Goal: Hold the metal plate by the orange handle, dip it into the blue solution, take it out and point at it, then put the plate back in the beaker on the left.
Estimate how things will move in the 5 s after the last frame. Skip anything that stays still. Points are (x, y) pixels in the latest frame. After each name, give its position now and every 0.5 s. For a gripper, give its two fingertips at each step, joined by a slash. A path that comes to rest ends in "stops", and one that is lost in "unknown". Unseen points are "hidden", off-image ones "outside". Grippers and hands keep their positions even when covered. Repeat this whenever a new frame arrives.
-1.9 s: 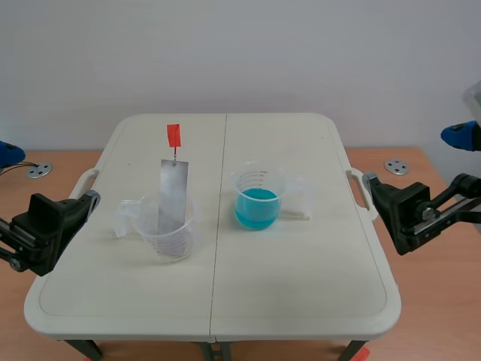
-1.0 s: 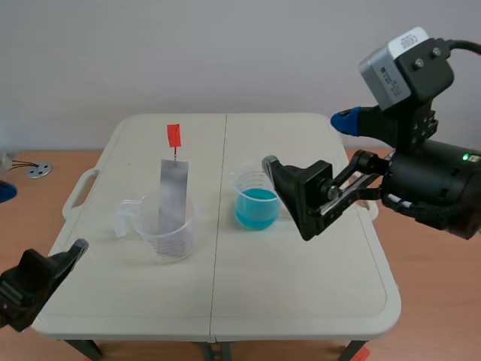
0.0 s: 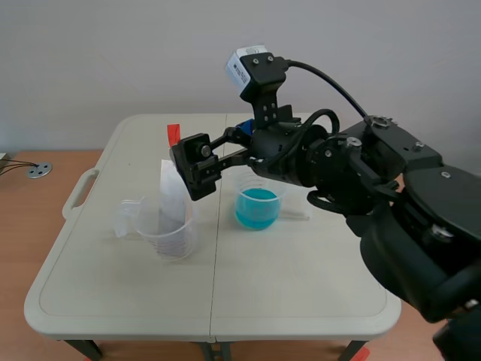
metal plate with orange handle: (173, 196) (173, 196) (173, 196) (172, 196) (171, 196) (170, 196) (162, 196) (153, 190) (148, 168) (146, 148) (171, 118)
robot's right gripper: (181, 150)/(238, 134) (162, 147)/(217, 136) (151, 146)/(203, 136) (155, 142)/(193, 134) (162, 140)/(184, 135) (168, 134)/(173, 133) (155, 134)/(156, 134) (141, 132)/(142, 132) (137, 111)/(138, 110) (136, 83)/(137, 83) (147, 47)/(149, 46)

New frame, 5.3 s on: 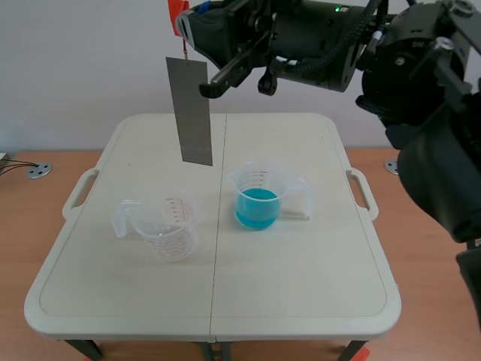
metal plate with orange handle: (191, 98) (239, 96) (268, 92) (269, 87) (270, 85) (271, 86) (270, 86) (269, 85) (269, 84) (271, 91) (266, 110)
robot's left gripper: outside outside (4, 236)/(4, 236) (119, 196)/(119, 196) (185, 147)/(185, 147) (207, 160)/(207, 160) (227, 151)/(227, 151) (227, 151)/(227, 151) (174, 131)/(174, 131) (8, 195)/(8, 195) outside
robot's right gripper: (188, 21)/(189, 20) (248, 18)/(249, 17) (278, 17)/(279, 17) (280, 2)/(281, 1) (280, 4)/(282, 3) (281, 7)/(283, 6) (281, 7)/(282, 6) (281, 5)/(282, 4) (281, 4)/(282, 3) (284, 11)/(285, 10) (276, 39)/(277, 38)

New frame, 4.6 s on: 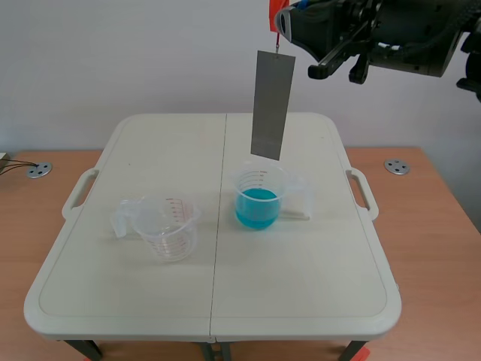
metal plate with orange handle: (272, 93) (265, 114) (258, 135) (263, 156) (265, 173) (265, 174) (265, 174) (266, 172) (267, 162) (269, 151) (267, 134)
robot's right gripper: (286, 17)/(287, 17) (278, 42)/(279, 41) (274, 75)/(275, 75) (275, 103)/(276, 103) (275, 123)/(276, 123) (275, 125)/(276, 125) (275, 126)/(276, 125) (275, 126)/(276, 125) (275, 126)/(276, 125) (277, 118)/(278, 117) (278, 82)/(279, 82)

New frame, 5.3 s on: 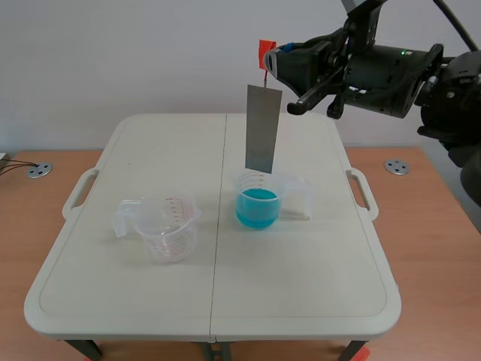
metal plate with orange handle: (262, 118) (250, 99) (248, 93) (249, 94) (250, 95) (250, 96) (250, 96) (250, 97) (250, 97) (236, 75) (192, 76)
robot's left gripper: outside outside (82, 169)/(82, 169) (182, 162)/(182, 162) (213, 154)/(213, 154) (226, 157)/(226, 157) (219, 152)/(219, 152) (186, 146)/(186, 146) outside outside outside
robot's right gripper: (273, 57)/(274, 56) (262, 27)/(263, 26) (259, 19)/(260, 18) (259, 20)/(260, 20) (259, 22)/(260, 21) (259, 22)/(260, 21) (259, 23)/(260, 23) (259, 24)/(260, 23) (259, 24)/(260, 24) outside outside

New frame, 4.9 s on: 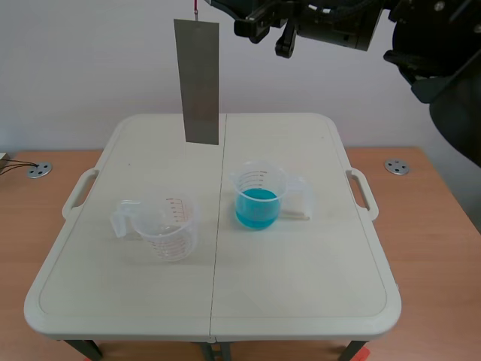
metal plate with orange handle: (199, 72) (165, 92) (144, 93) (141, 102) (152, 118) (153, 134) (148, 154) (161, 172) (170, 179) (155, 192) (160, 212)
robot's right gripper: outside (162, 1)/(163, 0) (132, 2)/(134, 2) (118, 11)/(119, 10) (137, 48)/(138, 48) (141, 65)/(142, 65) (137, 87)/(138, 87) (153, 115)/(154, 114) (168, 122)/(169, 122) (156, 133)/(158, 133) (158, 161)/(159, 160)

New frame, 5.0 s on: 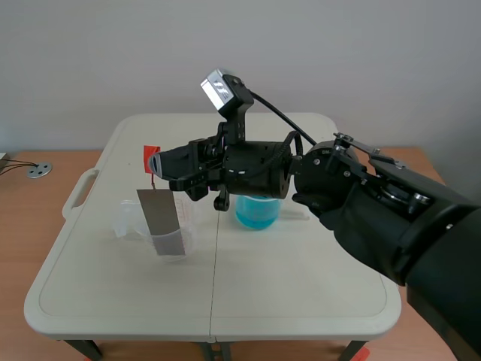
metal plate with orange handle: (160, 212) (159, 208) (165, 200) stops
robot's left gripper: outside outside outside outside outside outside outside/(70, 130) (60, 113)/(128, 160) stops
robot's right gripper: (158, 161)/(159, 160) (160, 160)/(164, 159) (176, 141)/(208, 135) (180, 116)/(227, 110) (251, 129)/(293, 120) (292, 142)/(341, 117) (313, 185)/(368, 151) (320, 205)/(376, 169) stops

